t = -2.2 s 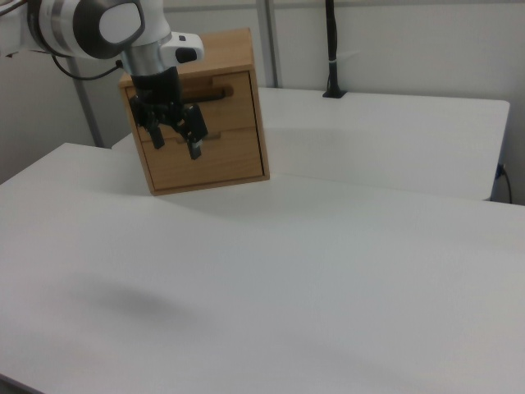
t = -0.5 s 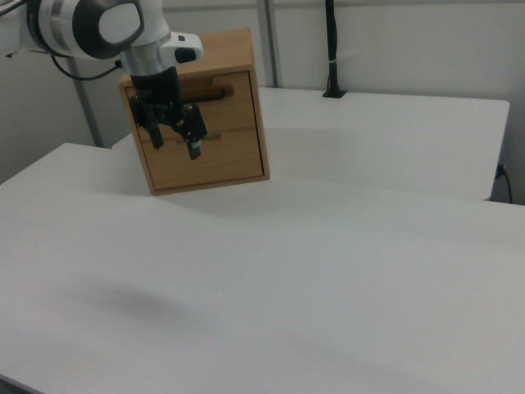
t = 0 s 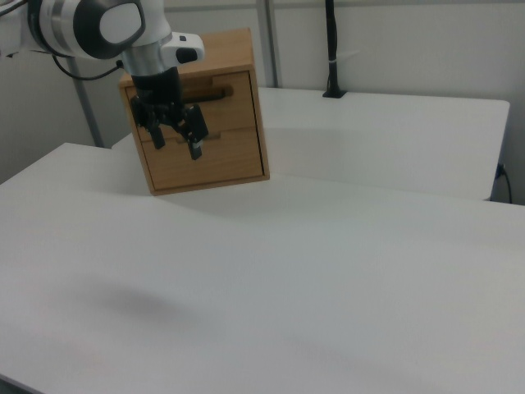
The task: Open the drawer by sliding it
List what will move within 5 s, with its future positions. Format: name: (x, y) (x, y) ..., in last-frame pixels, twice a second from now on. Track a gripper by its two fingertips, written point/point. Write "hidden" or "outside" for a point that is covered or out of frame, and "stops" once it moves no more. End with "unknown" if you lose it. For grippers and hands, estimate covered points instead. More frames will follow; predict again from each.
wooden drawer with black handle: (193, 104) (193, 104) (193, 104) (193, 104) (193, 104) (193, 104) (193, 104) (193, 106) (193, 107) (193, 113) (193, 119)
gripper: (197, 157)/(163, 147) (203, 152)/(164, 147) (200, 152)/(170, 134) (207, 137)/(202, 102) (207, 136)/(204, 104) (194, 118)/(190, 90) (194, 107)/(192, 95) (194, 105)/(193, 99) (194, 108)/(193, 102) (193, 116)/(192, 110) (193, 125)/(192, 119)

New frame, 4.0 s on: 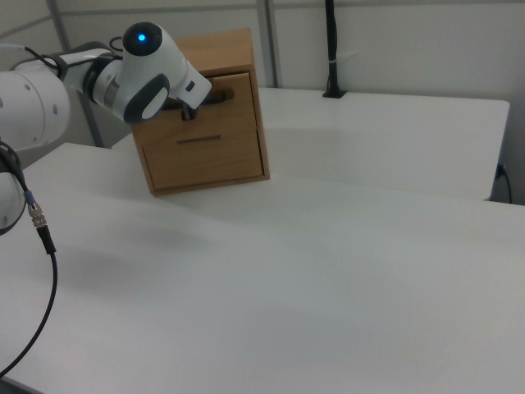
wooden drawer with black handle: (193, 108) (193, 113) (193, 119) (193, 125) (194, 131) (196, 136) (198, 141) stops
gripper: (194, 108)/(193, 103) (193, 117)/(192, 111) (193, 126)/(192, 121) (195, 136)/(193, 130) (197, 140)/(195, 135) (202, 149)/(199, 144) (207, 157)/(203, 152) (206, 157)/(203, 152) (204, 146)/(193, 135) (204, 135)/(175, 108) (207, 137)/(178, 111)

